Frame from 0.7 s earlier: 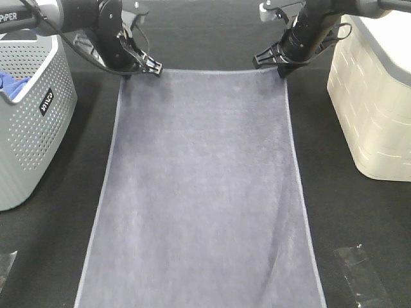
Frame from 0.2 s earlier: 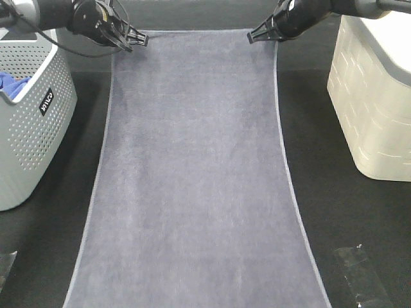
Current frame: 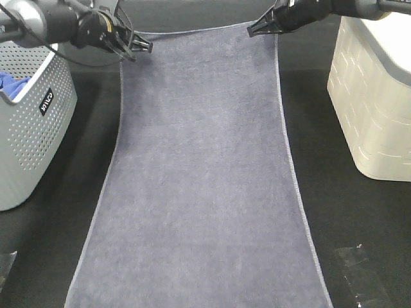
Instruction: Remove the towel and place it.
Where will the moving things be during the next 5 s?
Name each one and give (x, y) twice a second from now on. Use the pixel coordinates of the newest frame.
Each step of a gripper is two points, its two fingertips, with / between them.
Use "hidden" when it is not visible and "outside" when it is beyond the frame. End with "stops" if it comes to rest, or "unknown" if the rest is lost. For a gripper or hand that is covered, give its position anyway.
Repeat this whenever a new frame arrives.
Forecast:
grey towel: (200, 184) (200, 190) (200, 196) (200, 200) stops
left gripper: (126, 40)/(130, 40) (130, 49)/(134, 49) (135, 57)/(138, 58) (138, 64)/(141, 65) (141, 70)/(143, 72) (140, 63)/(144, 65) (137, 33)/(143, 37) (148, 5)/(154, 9) outside outside outside
right gripper: (270, 25)/(274, 26) (269, 42)/(272, 42) (268, 59)/(271, 58) (265, 68)/(268, 66) (262, 74)/(265, 72) (265, 69)/(265, 62) (273, 43)/(270, 26) (279, 13)/(275, 1) outside outside outside

